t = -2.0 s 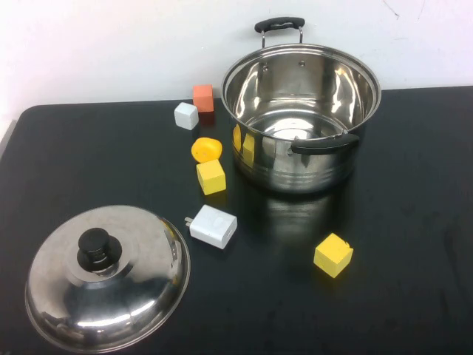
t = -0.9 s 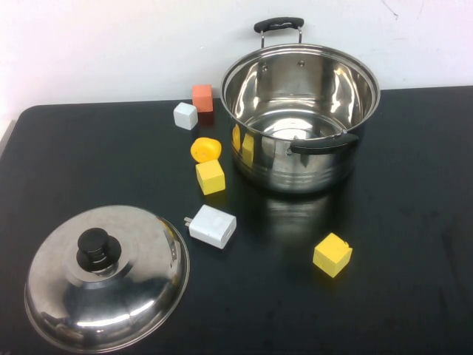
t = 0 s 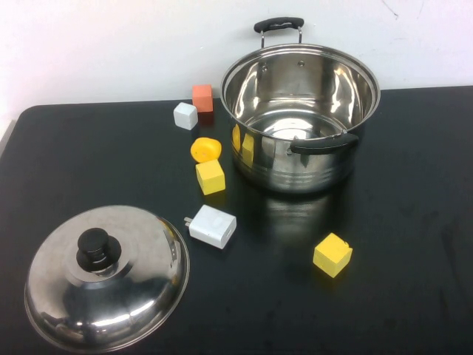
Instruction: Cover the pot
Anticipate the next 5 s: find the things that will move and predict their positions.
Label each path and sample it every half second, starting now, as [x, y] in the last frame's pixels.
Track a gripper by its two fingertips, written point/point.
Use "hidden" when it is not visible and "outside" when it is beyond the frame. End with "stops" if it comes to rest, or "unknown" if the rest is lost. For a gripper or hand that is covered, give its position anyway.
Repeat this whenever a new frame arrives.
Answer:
steel lid with black knob: [107, 278] [107, 278] [107, 278] [107, 278] [107, 279] [106, 280] [106, 280] [112, 282] [114, 265] [106, 175] [189, 57]
robot's left gripper: outside outside outside [19, 156]/[69, 154] [70, 210]/[113, 208] [72, 168]/[121, 176] [63, 224]/[111, 233] [86, 239]/[130, 246] [112, 228]/[134, 230] [79, 103]/[105, 103] outside

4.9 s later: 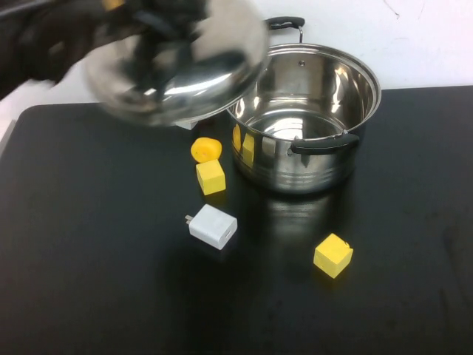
steel lid with black knob: [176, 58] [243, 57] [278, 62] [297, 69] [313, 76] [299, 84] [296, 86] [294, 92] [292, 95] stops
steel pot with black handles: [299, 115] [299, 115] [299, 115] [299, 115] [299, 115] [297, 116] [294, 118] [292, 121] [291, 122] stops
robot's left gripper: outside outside outside [290, 5]/[313, 2] [317, 26]/[340, 26] [310, 38]/[333, 40] [308, 36]/[331, 39] [308, 43]/[331, 45] [305, 47]/[328, 49] [303, 43]/[328, 46] outside

